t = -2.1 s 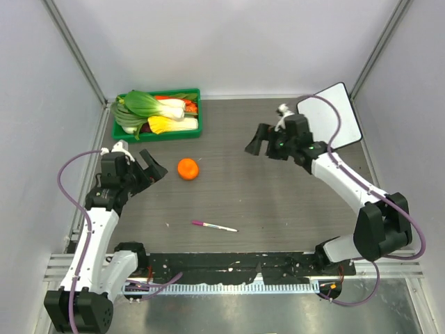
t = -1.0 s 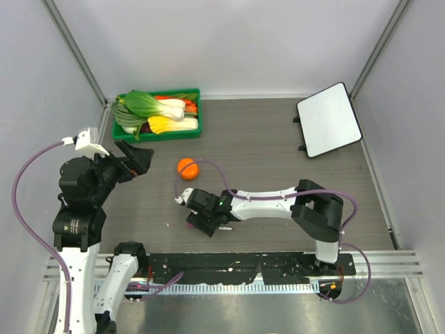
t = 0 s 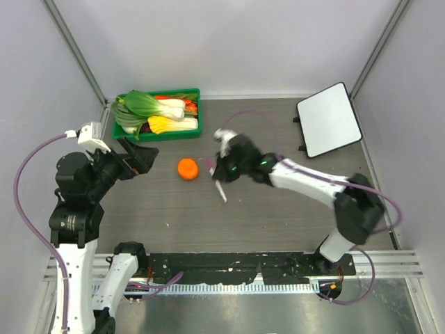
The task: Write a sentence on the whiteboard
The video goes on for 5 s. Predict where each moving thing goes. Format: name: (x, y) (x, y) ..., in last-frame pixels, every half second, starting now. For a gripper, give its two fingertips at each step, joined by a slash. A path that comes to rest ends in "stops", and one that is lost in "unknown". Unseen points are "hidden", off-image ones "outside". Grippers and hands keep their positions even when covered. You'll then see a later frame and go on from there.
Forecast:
white marker with pink cap: (216, 180) (253, 140) (253, 145) (252, 143) (224, 141) (185, 142) (172, 147) (168, 151) stops
robot's left gripper: (136, 154)/(157, 147) (200, 152)/(216, 149) (246, 154)/(253, 154) (252, 153)/(252, 153) (214, 146)/(215, 146) (180, 149)/(180, 149) (172, 159)/(172, 159) (169, 159)/(170, 159) stops
robot's right gripper: (214, 179)/(215, 179) (254, 135)/(255, 135) (254, 141)/(254, 141) (253, 141)/(254, 141) (248, 144)/(263, 149) (265, 151)/(288, 157) (276, 151)/(296, 160) (282, 143)/(297, 153) (293, 146)/(304, 156) (294, 147)/(305, 157) (302, 147)/(307, 152)

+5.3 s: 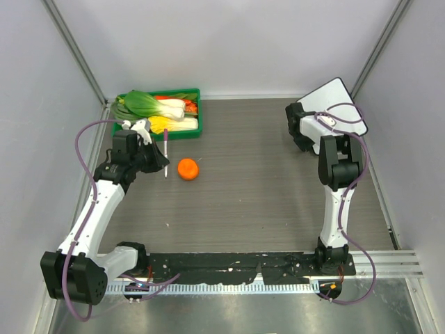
white marker with pink cap: (165, 153) (165, 153) (165, 152) (165, 152) (168, 153) (170, 154) (173, 156) (175, 157) (181, 155) (189, 149) (196, 151)
small whiteboard: (331, 116) (328, 118) (296, 123) (270, 134) (249, 150) (238, 161) (238, 176) (239, 182) stops
orange fruit: (188, 169) (188, 169) (188, 169) (188, 169) (184, 170) (178, 173) stops
robot's left gripper: (167, 161)/(168, 161) (167, 161)/(168, 161) (167, 160)/(167, 160) (166, 161)/(167, 161) (169, 160)/(169, 160) (171, 163)/(171, 163) (174, 164)/(174, 164) (176, 168)/(176, 168) (179, 163)/(179, 163) (189, 160)/(189, 160) (197, 163)/(197, 164)
robot's right gripper: (306, 148)/(309, 151) (306, 153)/(309, 156) (286, 160)/(290, 163) (269, 176)/(274, 178) (263, 188)/(268, 189) (257, 201)/(262, 201) (264, 213)/(269, 212) (259, 226)/(281, 221) (240, 182)/(264, 178) (224, 157)/(238, 153) (205, 156)/(209, 151)

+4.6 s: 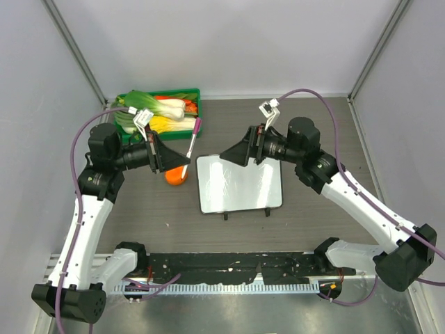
white marker with pink cap: (191, 148) (197, 152) (200, 154) (200, 154) (217, 142) (226, 139) (227, 139) (228, 139) (228, 143) (229, 149) (230, 151)
robot's left gripper: (190, 159)/(190, 159) (198, 164)/(198, 164) (198, 167)/(198, 167) (196, 164)/(202, 170) (204, 160)/(209, 164) (208, 161)/(211, 164) (212, 161)/(213, 162) (214, 161)/(214, 161) (213, 167)/(213, 167) (212, 170)/(213, 171) (212, 171)/(212, 171)
robot's right gripper: (221, 156)/(233, 151) (201, 157)/(205, 153) (196, 154)/(197, 152) (198, 150)/(199, 150) (213, 140)/(214, 140) (225, 135)/(226, 135) (225, 135)/(226, 135) (223, 136)/(229, 136) (220, 150)/(221, 147) (219, 157)/(218, 156) (220, 159)/(220, 159)

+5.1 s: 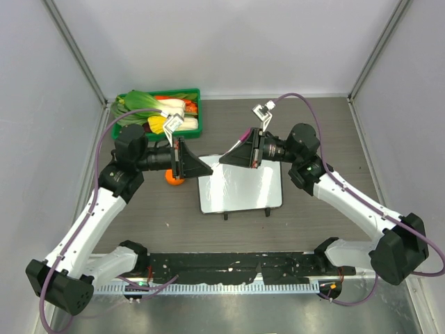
white marker with pink cap: (230, 151) (230, 150) (230, 150) (229, 151) (229, 151) (238, 152) (250, 152) (263, 153) (267, 153) stops
robot's left gripper: (212, 171)/(212, 171) (212, 172)/(212, 172) (212, 172)/(212, 172) (212, 173)/(212, 173) (210, 169)/(214, 176) (201, 169)/(212, 176) (206, 196)/(226, 195) (214, 219)/(236, 220) (220, 220)/(232, 220) (222, 218)/(228, 218) (224, 217)/(226, 217)
robot's right gripper: (220, 160)/(220, 159) (220, 160)/(221, 158) (219, 160)/(219, 159) (217, 160)/(217, 160) (217, 160)/(217, 160) (224, 159)/(225, 158) (248, 154)/(250, 154) (256, 153)/(258, 154) (257, 154)/(259, 155) stops

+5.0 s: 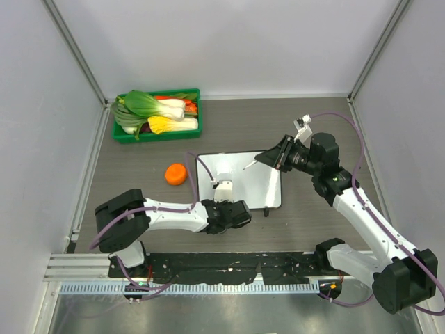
white marker with pink cap: (266, 156) (266, 159) (266, 161) (266, 161) (268, 159) (269, 159) (270, 159) (272, 162) (274, 167) (275, 170) (275, 172)
small whiteboard: (238, 182) (238, 194) (242, 201) stops
robot's left gripper: (224, 217)/(226, 217) (223, 232)/(226, 232) (225, 241)/(234, 242) (220, 233)/(246, 238) (213, 197)/(239, 201) (183, 170)/(205, 168) (168, 185)/(185, 176) (177, 193)/(191, 187) (179, 187)/(192, 182) (180, 187)/(192, 182) (183, 190)/(194, 185)
robot's right gripper: (257, 157)/(259, 158) (256, 160)/(258, 161) (256, 162)/(258, 163) (257, 162)/(259, 162) (258, 161)/(260, 162) (259, 159)/(261, 160) (260, 159)/(262, 160) (262, 162)/(264, 162) (264, 168)/(266, 168) (265, 172)/(267, 172) (265, 176)/(267, 176)

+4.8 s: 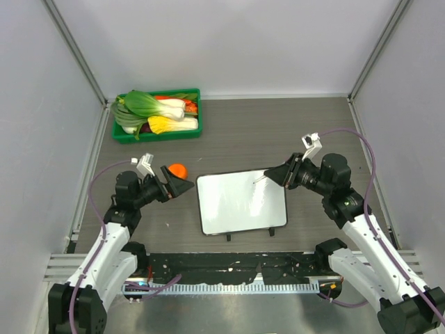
white marker with pink cap: (275, 170) (275, 174) (274, 174) (270, 177) (263, 181) (256, 183) (256, 182) (254, 182) (251, 182) stops
robot's left gripper: (181, 188)/(193, 183) (183, 190)/(194, 185) (186, 195)/(196, 190) (188, 198)/(199, 193) (188, 200)/(199, 195) (188, 202)/(200, 198) (190, 204)/(202, 199) (196, 199)/(206, 198) (202, 200)/(211, 201) (204, 202)/(212, 204) (206, 201)/(212, 203)
robot's right gripper: (266, 172)/(268, 172) (265, 175)/(267, 175) (264, 176)/(267, 175) (264, 175)/(266, 175) (250, 184)/(252, 183) (243, 185)/(246, 183) (244, 185)/(246, 184) (242, 185)/(244, 183) stops

